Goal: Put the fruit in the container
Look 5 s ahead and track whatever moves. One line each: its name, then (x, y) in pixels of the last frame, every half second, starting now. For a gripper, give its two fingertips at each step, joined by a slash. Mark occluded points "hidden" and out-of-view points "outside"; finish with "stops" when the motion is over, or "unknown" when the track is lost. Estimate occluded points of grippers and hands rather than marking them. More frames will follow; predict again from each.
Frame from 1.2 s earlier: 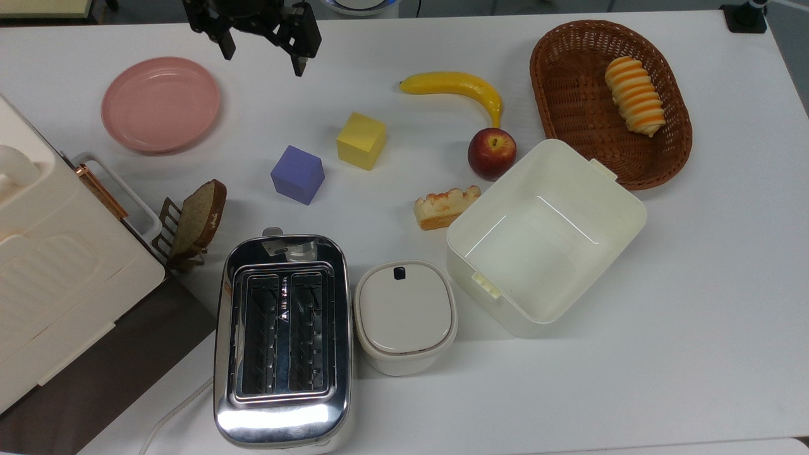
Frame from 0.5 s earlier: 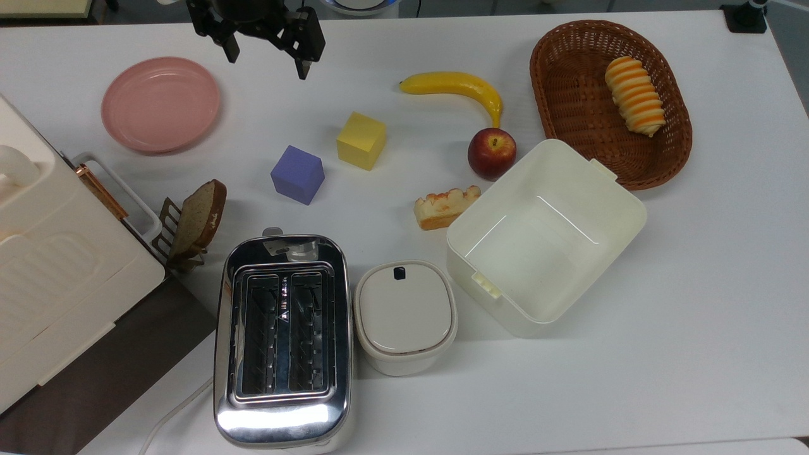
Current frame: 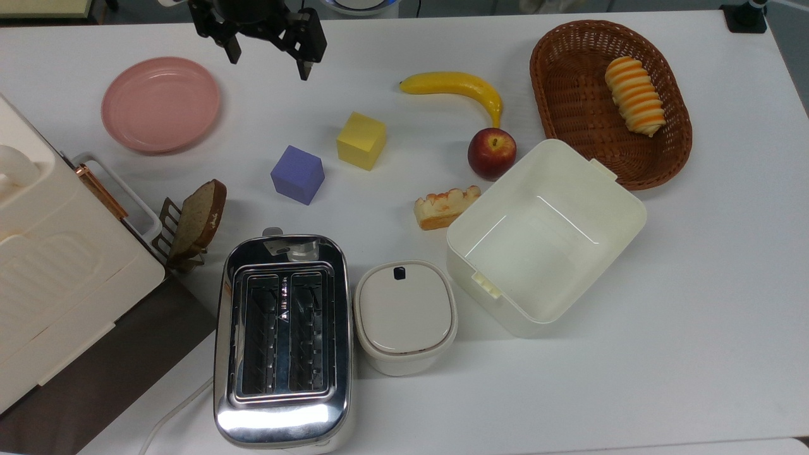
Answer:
red apple: (492, 153) (492, 153) (492, 153) (492, 153) (492, 153) (492, 153) (492, 153) (492, 153) (497, 154) (497, 144) (501, 134)
gripper: (239, 58)/(303, 73) (250, 64)/(313, 78) (249, 67)/(312, 82) (257, 70)/(320, 84) (257, 70)/(320, 84) (257, 71)/(320, 85) (301, 87)/(362, 98) (429, 124)/(483, 133) (470, 155)/(522, 167) (480, 157)/(523, 166) (471, 117)/(519, 122)

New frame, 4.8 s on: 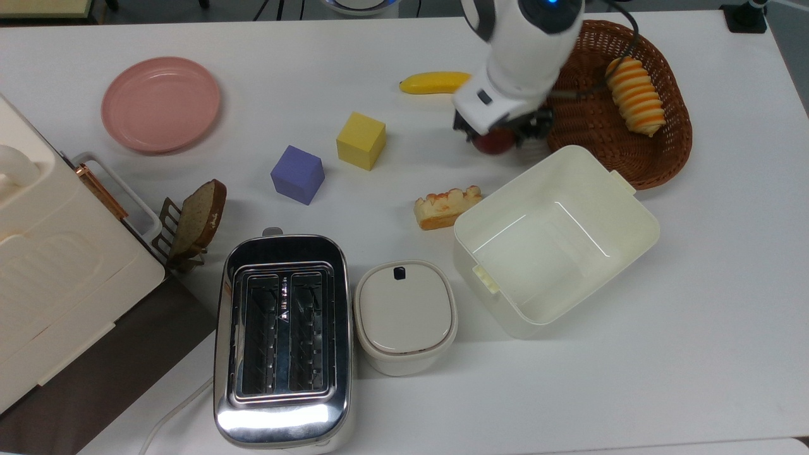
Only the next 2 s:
red apple: (493, 130) (515, 141) (516, 215) (515, 244) (507, 283)
gripper: (472, 137)/(516, 142) (487, 136)/(541, 142) (492, 211)/(539, 228) (493, 209)/(550, 229) (473, 181)/(531, 203)

